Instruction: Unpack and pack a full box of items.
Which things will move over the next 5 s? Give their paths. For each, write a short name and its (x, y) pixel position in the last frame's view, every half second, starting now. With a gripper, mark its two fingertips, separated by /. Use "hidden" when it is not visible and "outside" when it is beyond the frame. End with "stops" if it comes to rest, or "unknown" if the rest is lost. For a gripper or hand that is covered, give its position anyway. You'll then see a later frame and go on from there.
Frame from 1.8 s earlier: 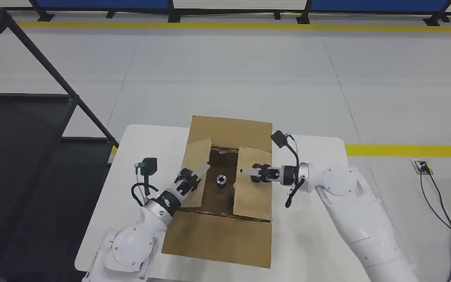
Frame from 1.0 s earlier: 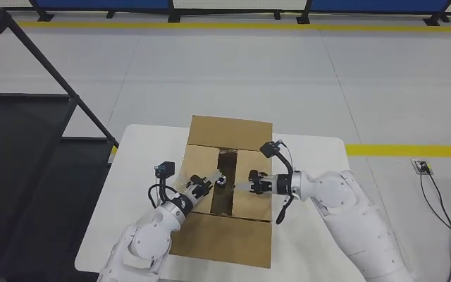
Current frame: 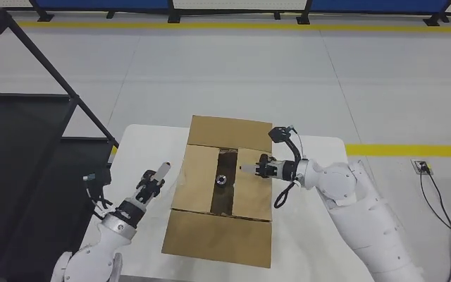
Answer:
brown cardboard box: (223, 189) (223, 189) (223, 189) (223, 187) (224, 180) (225, 181) (224, 186) stops
robot's left gripper: (156, 175)/(169, 164) (147, 216)/(152, 207) (169, 231)/(175, 227) (173, 229)/(171, 226) (173, 214)/(168, 212) (174, 189)/(176, 182) (183, 183)/(197, 177) (189, 174)/(207, 166) (196, 170)/(219, 163) (196, 165)/(219, 157) (148, 160)/(153, 144)
robot's right gripper: (239, 168)/(260, 161) (251, 144)/(266, 148) (265, 121)/(281, 136) (263, 119)/(278, 137) (261, 119)/(268, 138) (267, 114)/(268, 130) (248, 134)/(259, 154) (241, 135)/(254, 161) (233, 144)/(250, 168) (233, 154)/(249, 175) (237, 158)/(250, 176)

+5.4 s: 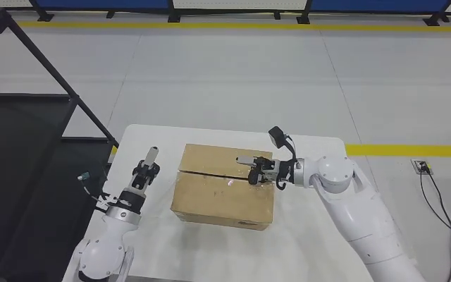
clear packing tape strip: (164, 197) (164, 197) (164, 197) (157, 195) (144, 189) (142, 183) (140, 177) (138, 172) (137, 166) (136, 165) (141, 175)
robot's left gripper: (150, 164)/(155, 148) (152, 210)/(148, 196) (163, 220)/(158, 200) (167, 208)/(160, 186) (158, 188)/(148, 167) (146, 182)/(134, 161) (138, 177)/(125, 156) (135, 171)/(122, 150) (134, 166)/(120, 146) (134, 164)/(122, 145) (137, 175)/(132, 154)
robot's right gripper: (237, 158)/(250, 176) (237, 158)/(250, 176) (237, 158)/(250, 176) (237, 158)/(250, 176) (237, 158)/(250, 176) (236, 159)/(249, 177) (235, 154)/(248, 175) (233, 149)/(242, 171) (223, 151)/(232, 175) (226, 154)/(234, 177) (227, 154)/(235, 177)

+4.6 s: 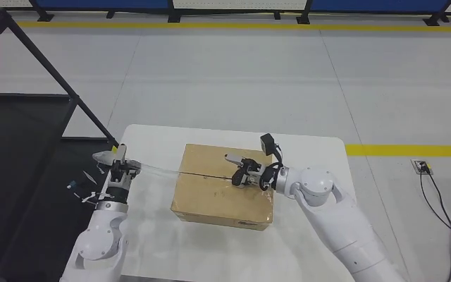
clear packing tape strip: (136, 165) (143, 178) (154, 191) (162, 191) (158, 187) (140, 173) (137, 157) (162, 150) (187, 158) (200, 166) (207, 171)
robot's left gripper: (133, 164)/(122, 145) (145, 178)/(140, 157) (162, 191)/(158, 171) (175, 190)/(174, 168) (175, 186)/(171, 161) (159, 170)/(150, 150) (148, 160)/(146, 144) (161, 153)/(171, 144) (179, 156)/(200, 155) (193, 159)/(217, 159) (203, 161)/(229, 163)
robot's right gripper: (226, 154)/(234, 177) (227, 155)/(235, 178) (227, 154)/(235, 177) (226, 154)/(235, 177) (224, 154)/(234, 177) (228, 152)/(236, 175) (228, 151)/(236, 174) (233, 151)/(239, 174) (257, 145)/(255, 168) (278, 149)/(270, 171) (288, 150)/(277, 171)

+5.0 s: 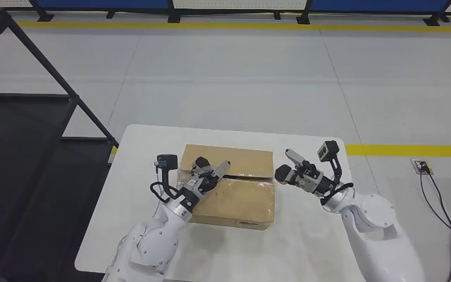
clear packing tape strip: (207, 171) (213, 174) (217, 176) (218, 176) (220, 177) stops
robot's left gripper: (203, 161)/(229, 163) (214, 164)/(241, 168) (225, 168)/(252, 172) (234, 169)/(260, 176) (157, 148)/(159, 139) (151, 162)/(153, 152) (159, 160)/(163, 149) (159, 160)/(163, 149) (161, 161)/(165, 151) (164, 162)/(169, 153) (179, 164)/(188, 154)
robot's right gripper: (288, 150)/(277, 171) (300, 152)/(285, 172) (302, 152)/(286, 172) (302, 153)/(287, 173) (278, 159)/(272, 172) (249, 164)/(264, 160) (239, 183)/(261, 161) (241, 170)/(252, 162) (244, 170)/(245, 170) (237, 180)/(238, 179) (238, 181)/(239, 181)

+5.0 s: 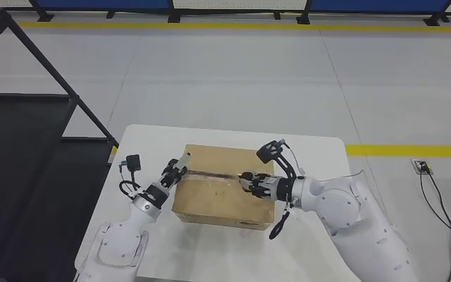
robot's left gripper: (179, 164)/(188, 154) (184, 165)/(194, 154) (187, 165)/(197, 154) (188, 166)/(199, 156) (189, 166)/(200, 156) (190, 167)/(200, 157) (190, 167)/(200, 157) (174, 165)/(179, 154) (147, 168)/(144, 157) (136, 173)/(128, 163) (132, 174)/(123, 164)
robot's right gripper: (238, 181)/(239, 181) (241, 178)/(241, 178) (240, 177)/(248, 174) (244, 167)/(262, 163) (227, 177)/(247, 169) (229, 173)/(229, 173) (239, 175)/(239, 175) (235, 173)/(235, 173) (217, 173)/(217, 173) (196, 176)/(196, 176) (179, 179)/(179, 179)

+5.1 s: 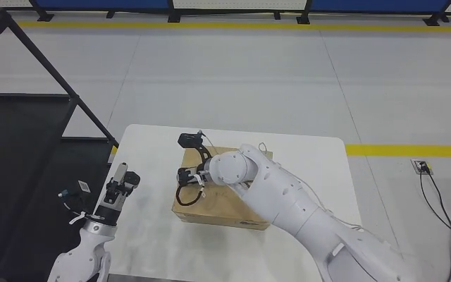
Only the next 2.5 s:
robot's left gripper: (132, 175)/(123, 164) (134, 175)/(125, 165) (142, 171)/(136, 161) (145, 171)/(140, 160) (146, 169)/(141, 158) (148, 166)/(144, 155)
robot's right gripper: (176, 178)/(176, 177) (177, 176)/(178, 176) (191, 176)/(192, 176) (214, 176)/(214, 176) (233, 175)/(233, 175) (248, 174)/(248, 174)

